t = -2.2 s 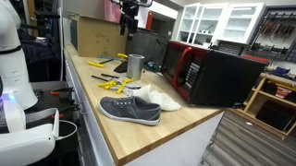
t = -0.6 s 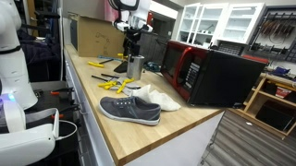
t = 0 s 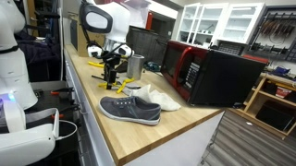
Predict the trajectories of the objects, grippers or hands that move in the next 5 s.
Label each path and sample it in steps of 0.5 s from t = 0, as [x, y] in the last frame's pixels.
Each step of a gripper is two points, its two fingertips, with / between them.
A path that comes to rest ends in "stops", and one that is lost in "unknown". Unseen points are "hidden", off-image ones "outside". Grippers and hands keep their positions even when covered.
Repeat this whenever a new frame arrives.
yellow T-handle hex key: [108, 84] [108, 84] [108, 84] [108, 84] [107, 83] [107, 80] [110, 74] [112, 60] [124, 41] [125, 40] [124, 43]
yellow T-handle hex key: [121, 88] [121, 88] [121, 88] [121, 88] [118, 90] [114, 91] stops
gripper: [109, 89]/[106, 81] [112, 84]/[110, 76] [111, 85]/[110, 78] [113, 87]/[112, 83] [113, 83]/[113, 82] [116, 80]/[115, 79] [119, 75]/[119, 74] [118, 62]/[117, 61] [132, 41]/[132, 40] [138, 35]/[138, 34] [132, 45]/[131, 44]

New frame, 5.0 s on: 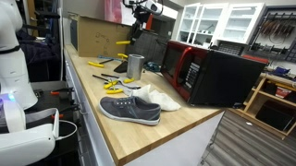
yellow T-handle hex key: [124, 43] [122, 56] [133, 71] [129, 77] [124, 81] [123, 85] stops
gripper: [132, 45]/[131, 44] [131, 58]/[129, 58] [142, 72]/[140, 72] [137, 77]/[134, 77] [133, 81]/[131, 81] [131, 81]/[127, 80] [130, 71]/[122, 66] [126, 66]/[121, 60] [128, 77]/[129, 70] [123, 78]/[128, 73] [121, 81]/[127, 75]

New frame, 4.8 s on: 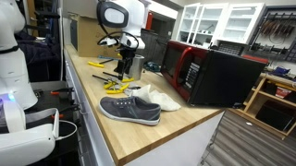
yellow T-handle hex key: [122, 86] [122, 86] [123, 87] [123, 87] [128, 79] [134, 66] [140, 49] [145, 38] [147, 41] [145, 44] [146, 49]
gripper: [121, 80]/[127, 74] [119, 86]/[126, 79] [120, 90]/[125, 85] [121, 90]/[125, 86] [125, 83]/[128, 80] [133, 70]/[135, 67] [144, 49]/[143, 47] [152, 34]/[149, 35] [154, 37]/[150, 39] [149, 42]/[146, 43] [152, 47]/[148, 48]

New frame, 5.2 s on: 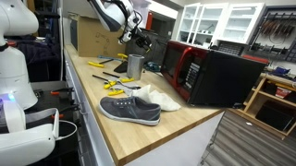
yellow T-handle hex key: [147, 52] [144, 53] [140, 56] stops
gripper: [152, 49]/[148, 50] [148, 51]/[144, 52] [144, 53]/[140, 54] [142, 51]/[136, 54] [137, 53]/[132, 55] [133, 60]/[131, 56] [129, 56]/[128, 50] [130, 30]/[128, 24] [136, 9]/[135, 3] [141, 20]/[142, 14] [142, 19]/[142, 13]

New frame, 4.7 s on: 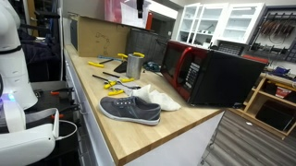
gripper: [141, 18]/[141, 12] [144, 24]/[145, 18] [141, 40]/[143, 35] [140, 46]/[143, 41] [140, 52]/[143, 47] [136, 55]/[140, 51] [137, 54]/[141, 50] [138, 54]/[141, 51] [137, 54]/[140, 51] [138, 51]/[139, 49] [141, 52]/[141, 50]

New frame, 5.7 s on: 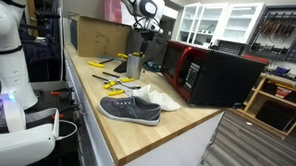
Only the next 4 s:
yellow T-handle hex key: [138, 57] [138, 57] [138, 57] [137, 57] [138, 55] [138, 49] [138, 40] [136, 37] [132, 40]
gripper: [141, 58]/[142, 57] [140, 57]/[142, 56] [138, 56]/[140, 55] [138, 56]/[139, 55] [138, 55]/[138, 55] [138, 47]/[139, 47] [139, 37]/[139, 37] [136, 34]/[136, 33] [131, 40]/[131, 39]

